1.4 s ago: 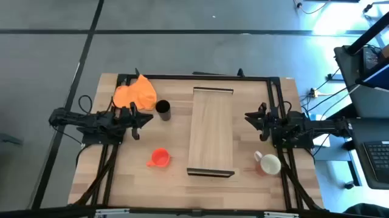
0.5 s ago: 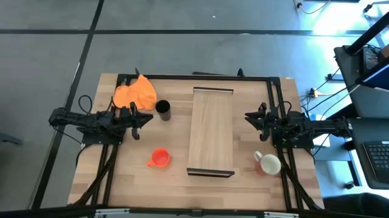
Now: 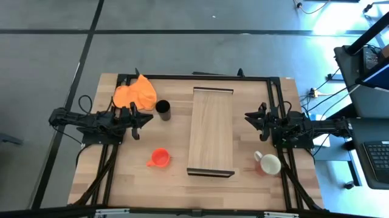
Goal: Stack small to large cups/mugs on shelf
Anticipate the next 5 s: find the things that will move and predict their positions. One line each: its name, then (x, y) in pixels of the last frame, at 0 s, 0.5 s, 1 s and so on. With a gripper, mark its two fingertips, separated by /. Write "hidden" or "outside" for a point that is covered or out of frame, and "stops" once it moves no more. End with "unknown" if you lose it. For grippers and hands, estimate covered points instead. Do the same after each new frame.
robot's right gripper: (245, 118)/(245, 114) (245, 118)/(245, 114) (245, 118)/(245, 114) (245, 118)/(245, 114) (245, 118)/(245, 114) (252, 111)/(251, 108) (271, 101)/(268, 99) (282, 108)/(280, 103) (265, 109)/(264, 104) (279, 94)/(277, 90) (311, 74)/(306, 70)

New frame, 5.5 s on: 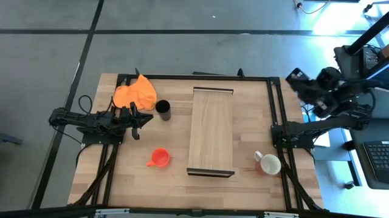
white and red mug: (268, 164) (268, 164) (268, 164) (268, 164) (268, 164) (268, 164) (268, 164) (268, 164) (268, 164) (268, 159) (265, 152)
robot's right gripper: (291, 84)/(287, 80) (242, 107)/(242, 104) (260, 118)/(261, 114) (266, 136)/(267, 132) (272, 156)/(275, 153) (284, 162)/(289, 161) (280, 160)/(289, 157) (276, 164)/(285, 161) (275, 163)/(282, 161) (277, 161)/(278, 161) (271, 152)/(272, 152)

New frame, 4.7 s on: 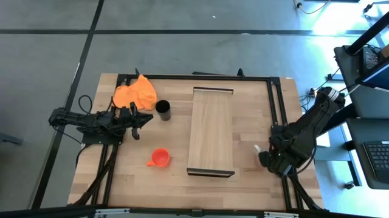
white and red mug: (268, 157) (262, 148) (251, 138) (230, 126) (218, 122) (216, 122) (215, 122) (214, 117) stops
robot's right gripper: (275, 157)/(276, 157) (271, 146)/(272, 145) (263, 133)/(264, 132) (238, 115)/(238, 115) (222, 114)/(222, 114) (221, 115)/(221, 113) (216, 113)/(217, 109) (213, 101)/(215, 97) (205, 100)/(205, 99) (203, 100)/(203, 100) (206, 105)/(206, 105)

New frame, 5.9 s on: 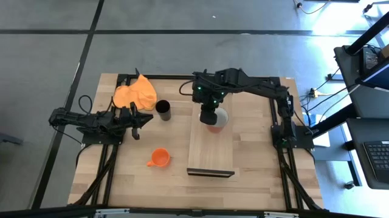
robot's left gripper: (153, 116)/(154, 117) (153, 116)/(154, 117) (153, 116)/(154, 117) (153, 115)/(153, 116) (141, 97)/(141, 97) (137, 95)/(138, 95) (147, 130)/(148, 131) (155, 145)/(156, 148) (159, 152)/(161, 155) (158, 148)/(159, 150) (154, 149)/(155, 151)
robot's right gripper: (202, 114)/(202, 113) (193, 109)/(193, 109) (182, 98)/(183, 92) (194, 88)/(195, 81) (202, 82)/(203, 75) (202, 69)/(205, 63) (211, 54)/(216, 49) (231, 45)/(236, 41) (236, 48)/(241, 43) stops

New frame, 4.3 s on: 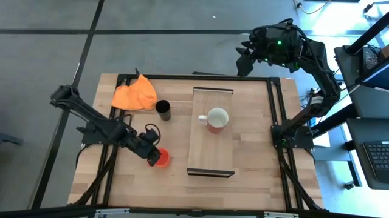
orange plastic cup: (159, 158) (159, 158) (159, 158) (160, 158) (161, 158) (163, 154) (173, 137) (190, 129) (198, 140) (207, 150) (208, 150)
robot's left gripper: (160, 152)/(162, 154) (154, 149)/(155, 152) (152, 153)/(154, 154) (151, 156)/(154, 157) (153, 156)/(156, 157) (158, 152)/(158, 152) (166, 129)/(166, 129) (185, 123)/(185, 123) (197, 131)/(197, 131) (202, 142)/(202, 142) (203, 143)/(203, 143)
robot's right gripper: (236, 49)/(241, 44) (237, 47)/(242, 42) (237, 47)/(242, 42) (237, 48)/(242, 42) (238, 47)/(243, 42) (242, 46)/(247, 41) (248, 48)/(254, 44) (260, 41)/(266, 37) (256, 43)/(261, 40) stops

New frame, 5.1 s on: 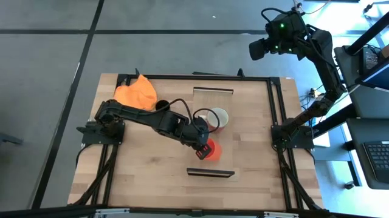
robot's left gripper: (203, 142)/(203, 142) (205, 143)/(206, 145) (208, 143)/(209, 145) (208, 140)/(210, 141) (206, 138)/(208, 140) (175, 112)/(177, 114) (166, 94)/(168, 95) (161, 99)/(162, 101) (162, 99)/(162, 101) (162, 99)/(163, 101) (162, 101)/(162, 104)

